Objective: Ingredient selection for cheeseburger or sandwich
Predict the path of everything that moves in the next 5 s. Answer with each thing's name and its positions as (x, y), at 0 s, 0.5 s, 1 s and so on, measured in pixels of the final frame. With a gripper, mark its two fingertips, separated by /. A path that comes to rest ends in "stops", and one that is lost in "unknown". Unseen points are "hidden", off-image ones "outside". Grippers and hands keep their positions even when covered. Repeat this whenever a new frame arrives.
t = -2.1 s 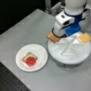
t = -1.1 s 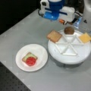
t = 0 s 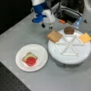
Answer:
plain bread slice: (54, 36) (54, 36) (54, 36) (54, 36) (54, 36) (54, 36) (54, 36) (54, 36) (53, 36) (50, 36) (46, 35)
robot gripper: (44, 27)/(51, 28) (45, 31)/(52, 31) (47, 32)/(53, 32) (48, 34)/(54, 33) (48, 34)/(55, 33) (49, 34)/(55, 33) (49, 34)/(55, 33) (50, 33)/(53, 34) (49, 33)/(52, 34) (46, 32)/(49, 33) (41, 32)/(44, 33)

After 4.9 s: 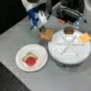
plain bread slice: (47, 34) (44, 35) (42, 36) (39, 38) (36, 41) (33, 45) (29, 50) (29, 52) (30, 53) (30, 53) (30, 52)
robot gripper: (42, 32)/(45, 33) (39, 34)/(41, 34) (36, 35)/(39, 36) (33, 37)/(36, 38) (30, 40)/(33, 41) (27, 44)/(30, 45) (24, 49)/(26, 50) (23, 51)/(26, 52) (24, 53)/(27, 54) (24, 52)/(27, 53) (24, 52)/(27, 52)

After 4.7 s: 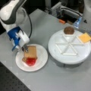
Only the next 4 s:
plain bread slice: (30, 52) (30, 53) (30, 53) (29, 54) (31, 55) (36, 55) stops
robot gripper: (24, 51)/(27, 52) (25, 52)/(27, 53) (24, 52)/(27, 53) (23, 53)/(25, 54) (23, 55)/(26, 54) (23, 56)/(27, 53) (23, 55)/(27, 52) (22, 52)/(26, 50) (21, 46)/(26, 46)

